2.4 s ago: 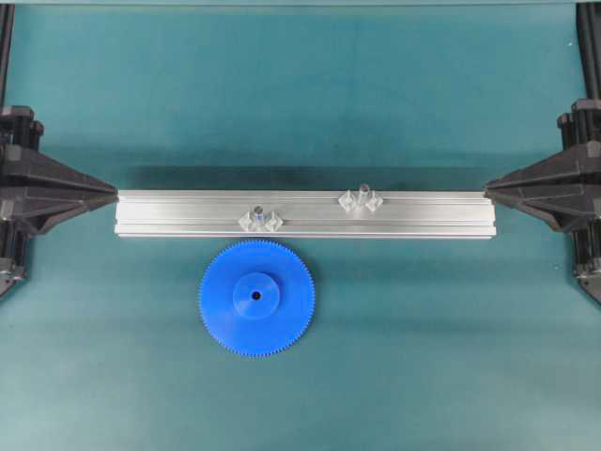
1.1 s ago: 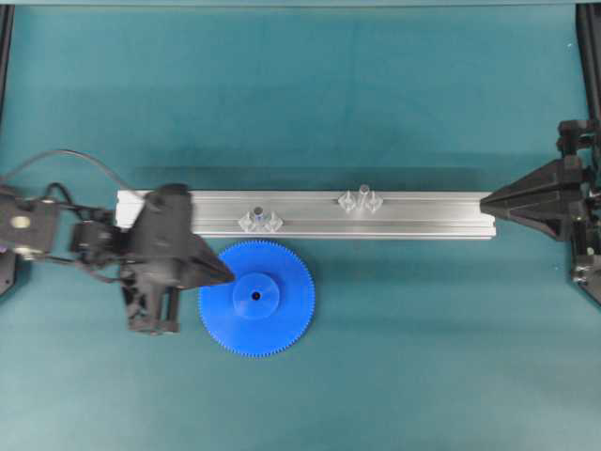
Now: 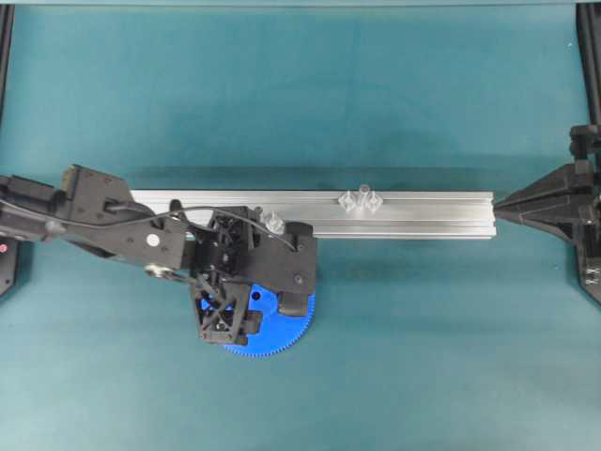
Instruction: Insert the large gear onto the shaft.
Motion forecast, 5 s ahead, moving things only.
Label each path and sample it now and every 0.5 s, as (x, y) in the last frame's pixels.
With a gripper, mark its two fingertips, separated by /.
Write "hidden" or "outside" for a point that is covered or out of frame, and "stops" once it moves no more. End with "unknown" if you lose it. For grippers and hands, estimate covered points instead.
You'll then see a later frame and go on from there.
robot's left gripper: (277, 262)/(269, 323) (275, 266)/(267, 325) (278, 267)/(270, 326) (270, 266)/(262, 325) (258, 266)/(250, 324) (256, 266)/(248, 324) (258, 270)/(249, 329) (258, 273)/(250, 331) (258, 274)/(249, 332) (254, 281)/(244, 339) (253, 283)/(244, 337)

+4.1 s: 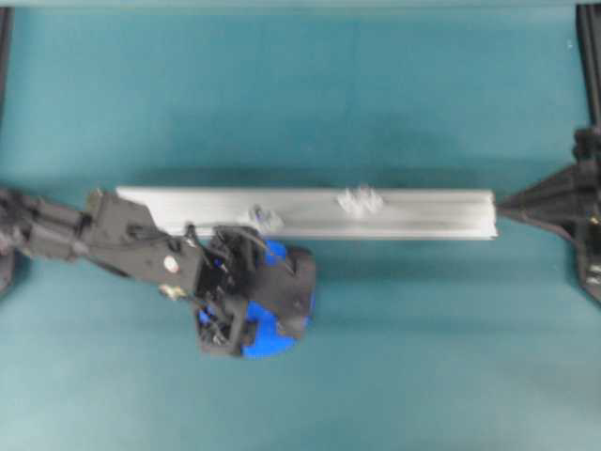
large blue gear: (256, 298) (256, 299) (255, 300) (254, 303) (244, 313) (245, 318) (278, 282) (329, 218) (361, 197) (372, 193) (376, 192)
robot's left gripper: (255, 281)/(244, 339) (254, 282)/(244, 339) (253, 282)/(244, 336) (252, 286)/(242, 336) (255, 292)/(242, 342) (259, 295)/(242, 346) (299, 263)/(278, 317) (354, 180)/(329, 234) (388, 172)/(361, 222) (405, 164)/(380, 213) (402, 158)/(378, 207)
robot's right gripper: (509, 208)/(509, 199) (512, 207)/(511, 198) (512, 208)/(511, 199) (512, 208)/(511, 199) (513, 208)/(512, 199) (516, 207)/(515, 198) (516, 207)/(515, 198) (519, 207)/(518, 198) stops

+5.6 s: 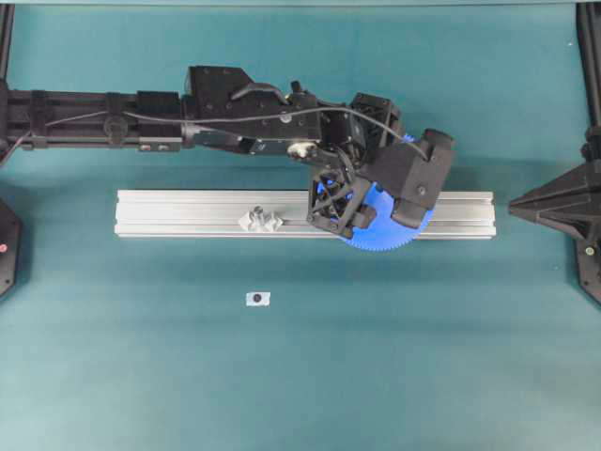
large blue gear: (377, 191) (372, 191) (365, 192) (363, 191) (361, 190) (365, 191) (367, 190) (366, 189) stops
robot's left gripper: (395, 153)/(376, 203) (380, 157)/(363, 207) (376, 152)/(359, 208) (357, 151)/(341, 206) (381, 142)/(366, 198) (386, 144)/(371, 200) (373, 146)/(358, 202) (366, 145)/(350, 202) (370, 141)/(354, 199) (382, 135)/(367, 193) (383, 142)/(367, 200)

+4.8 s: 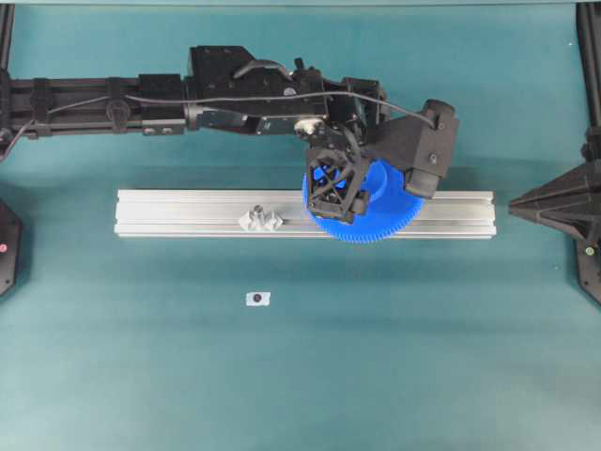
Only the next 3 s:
large blue gear: (362, 185) (363, 189) (363, 190) (362, 197) stops
robot's left gripper: (383, 135)/(368, 194) (385, 142)/(370, 200) (397, 139)/(382, 197) (410, 136)/(394, 196) (425, 110)/(413, 178) (341, 99)/(342, 172) (241, 130)/(239, 204)

